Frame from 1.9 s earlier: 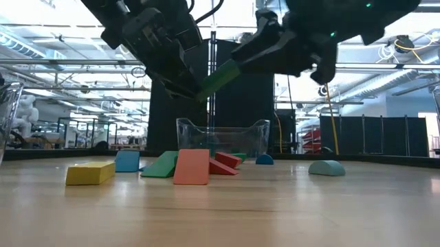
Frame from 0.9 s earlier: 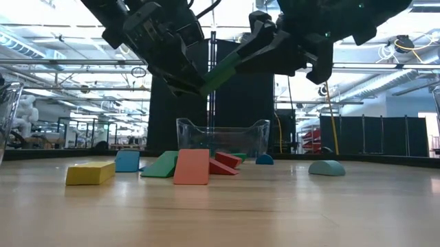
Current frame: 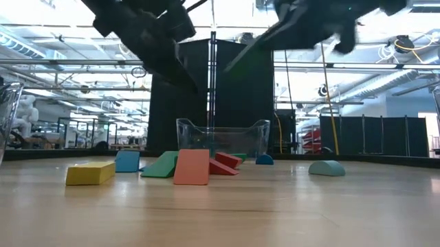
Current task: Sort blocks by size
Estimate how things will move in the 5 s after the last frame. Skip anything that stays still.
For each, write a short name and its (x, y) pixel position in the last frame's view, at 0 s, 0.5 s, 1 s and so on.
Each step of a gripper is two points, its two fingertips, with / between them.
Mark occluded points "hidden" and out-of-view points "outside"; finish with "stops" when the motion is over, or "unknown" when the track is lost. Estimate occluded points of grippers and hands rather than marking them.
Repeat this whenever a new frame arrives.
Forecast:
long green rectangular block: (245, 58) (325, 45) (412, 43) hidden hidden hidden hidden hidden hidden hidden hidden
robot's left gripper: (198, 84)/(195, 80) (187, 96)/(185, 94) (186, 97)/(184, 95) (178, 103)/(176, 101) (174, 106)/(173, 105) (174, 105)/(171, 103) (175, 104)/(172, 103) (173, 131)/(171, 134) (171, 151)/(169, 159) (172, 156)/(170, 161) (173, 157)/(172, 159)
robot's right gripper: (258, 46)/(256, 45) (338, 26)/(334, 29) outside outside outside outside outside outside (336, 20)/(332, 27) (307, 55)/(306, 54) (294, 73)/(295, 71)

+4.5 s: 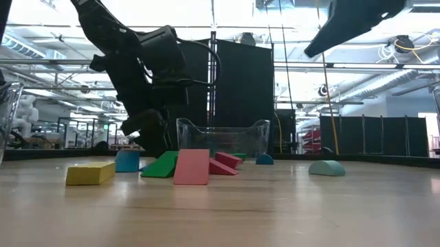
long yellow rectangular block: hidden hidden hidden (206, 130) (219, 100) (226, 89) (229, 88) (242, 84) (292, 66) (343, 49) (373, 38)
robot's left gripper: (172, 156)/(170, 161) (173, 157)/(172, 159) (179, 152)/(178, 155) (197, 123)/(198, 127) (211, 93)/(212, 97) (218, 79)/(220, 84) (223, 77)/(225, 82) (222, 82)/(225, 88) (221, 86)/(224, 93) (231, 86)/(231, 90) (231, 87)/(231, 90)
robot's right gripper: (307, 55)/(306, 54) (294, 73)/(295, 71) (267, 69)/(271, 69) (238, 66)/(243, 72) (237, 86)/(240, 96) (237, 79)/(239, 90) (237, 78)/(238, 84) (241, 85)/(241, 90) (266, 75)/(266, 80) (331, 48)/(330, 53) (407, 39)/(403, 48)

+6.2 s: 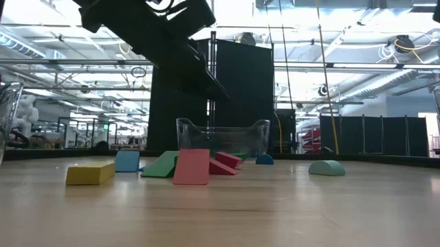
small blue triangular block: (155, 166) (155, 166) (155, 166) (155, 166) (155, 166) (155, 166) (154, 166) (153, 165) (152, 160) (162, 145) (178, 103)
large blue triangular block: (127, 161) (127, 161) (127, 161) (127, 161) (127, 161) (126, 161) (124, 162) (123, 162) (119, 162) stops
robot's left gripper: (227, 85)/(230, 90) (221, 86)/(227, 92) (213, 97)/(219, 103) (210, 110)/(213, 114) (181, 136)/(181, 135) (179, 136)/(186, 133) (178, 161)/(185, 162) (180, 161)/(185, 162) (179, 157)/(183, 157) (186, 138)/(190, 136) (193, 97)/(198, 93)
robot's right gripper: outside outside outside outside (356, 9)/(352, 17) (324, 40)/(323, 44) (315, 37)/(315, 42) (314, 38)/(313, 42) (311, 64)/(312, 67) (308, 82)/(309, 84) (300, 92)/(302, 93)

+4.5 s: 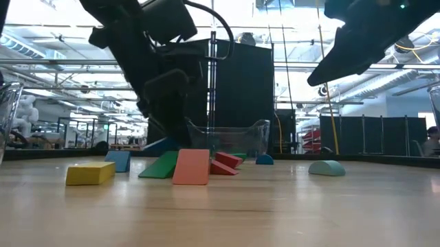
small blue triangular block: (162, 145) (178, 103) (199, 78) (205, 95) (212, 113) (217, 137) (219, 154) stops
robot's left gripper: (186, 138)/(190, 136) (193, 97)/(198, 93) (208, 72)/(213, 68) (214, 88)/(219, 85) (224, 111)/(228, 109) (223, 119)/(229, 117) (216, 121)/(221, 119) (217, 91)/(221, 87) (227, 95)/(225, 90) (210, 128)/(207, 126) (200, 140)/(197, 140)
robot's right gripper: (308, 82)/(309, 84) (300, 92)/(302, 93) (296, 90)/(298, 92) (294, 88)/(296, 90) (294, 89)/(296, 90) (294, 89)/(296, 90) (295, 91)/(297, 92) (289, 108)/(290, 107) (278, 97)/(279, 97) stops

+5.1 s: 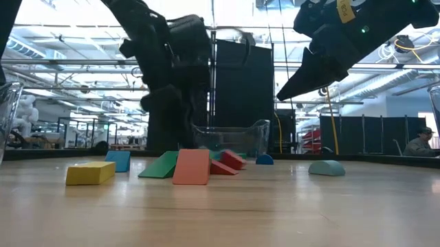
red half-cylinder block: (232, 161) (241, 162) stops
small green triangular block: (208, 154) (212, 156) (210, 156) (208, 156) (207, 152) (207, 141) (208, 130) (211, 110) (214, 103) (212, 117) (210, 126)
robot's left gripper: (194, 142)/(191, 143) (189, 145)/(189, 145) (208, 136)/(215, 132) (204, 143)/(220, 138) (198, 159)/(219, 156) (198, 159)/(206, 158) (208, 129)/(214, 128) (215, 107)/(220, 106) (215, 99)/(219, 98) (213, 118)/(217, 117) (211, 124)/(215, 124)

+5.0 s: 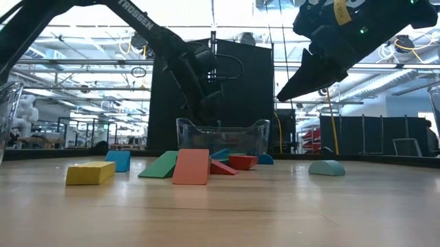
small red triangular block: (217, 167) (217, 167) (217, 167) (217, 167) (217, 167) (217, 167) (217, 167) (217, 168) (213, 167) (208, 168) (208, 168)
red half-cylinder block: (243, 162) (243, 162) (243, 162) (243, 162) (243, 162) (243, 162) (252, 161) (255, 162) (256, 161) (256, 161) (261, 162)
small green triangular block: (210, 126) (209, 154) (209, 154) (209, 154) (209, 154) hidden hidden hidden hidden hidden hidden
long green rectangular block: (215, 164) (215, 164) (215, 164) (215, 164) (215, 164) (215, 164) (221, 165) (223, 165) (224, 165) (225, 165) (228, 147)
robot's left gripper: (211, 124)/(215, 124) (206, 124)/(215, 124) (213, 108)/(221, 107) (218, 107)/(221, 105) (219, 127)/(229, 122) (218, 150)/(230, 148) (225, 149)/(239, 143) (215, 151)/(229, 150) (214, 163)/(225, 165) (220, 169)/(226, 171) (224, 139)/(225, 139)

